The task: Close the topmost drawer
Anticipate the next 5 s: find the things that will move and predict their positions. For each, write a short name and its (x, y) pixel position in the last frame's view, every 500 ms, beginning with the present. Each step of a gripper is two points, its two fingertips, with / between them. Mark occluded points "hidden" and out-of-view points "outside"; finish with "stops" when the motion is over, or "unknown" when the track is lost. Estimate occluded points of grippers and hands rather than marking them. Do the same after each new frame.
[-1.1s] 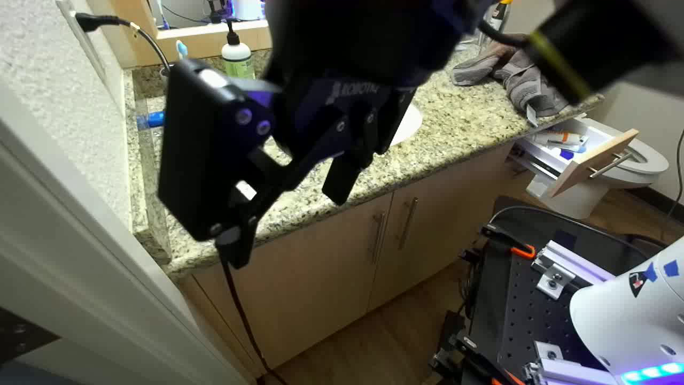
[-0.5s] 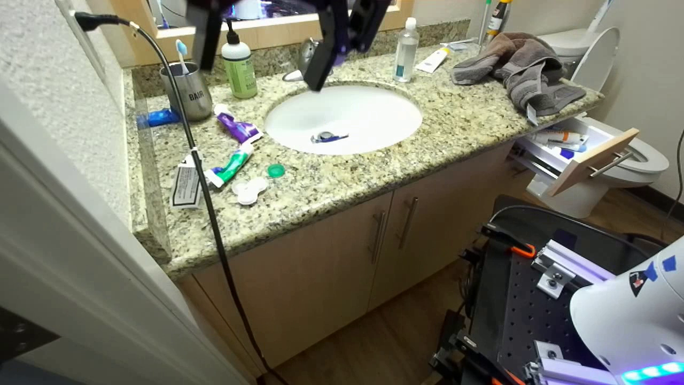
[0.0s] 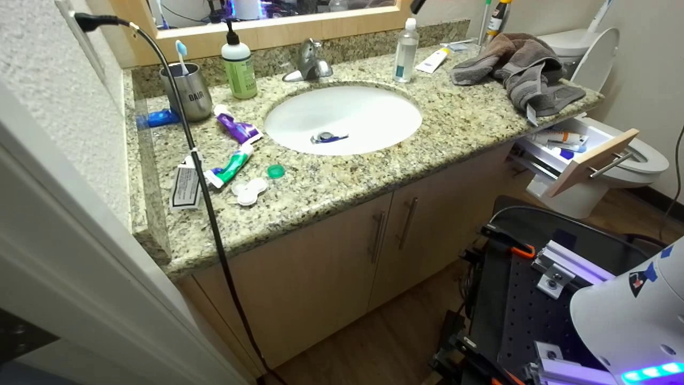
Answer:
gripper: (410, 6)/outside (425, 6)/outside (440, 3)/outside (486, 42)/(459, 16) (489, 40)/(465, 12) (555, 41)/(540, 13) (605, 80)/(589, 57) (609, 75)/(593, 53) (613, 101)/(604, 81) (654, 132)/(643, 113) (658, 154)/(640, 138)

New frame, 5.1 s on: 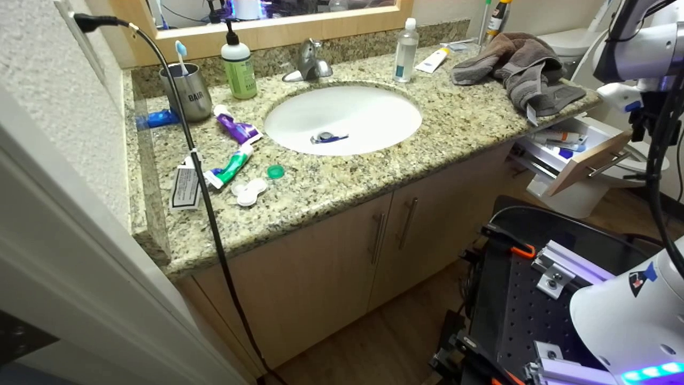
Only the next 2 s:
wooden drawer with metal handle: (578, 153) (564, 146) (549, 138) (540, 134) (540, 134)
gripper: (657, 157)/(638, 142) (639, 145)/(615, 133) (611, 158)/(584, 145) (625, 152)/(599, 137) outside/(666, 113)

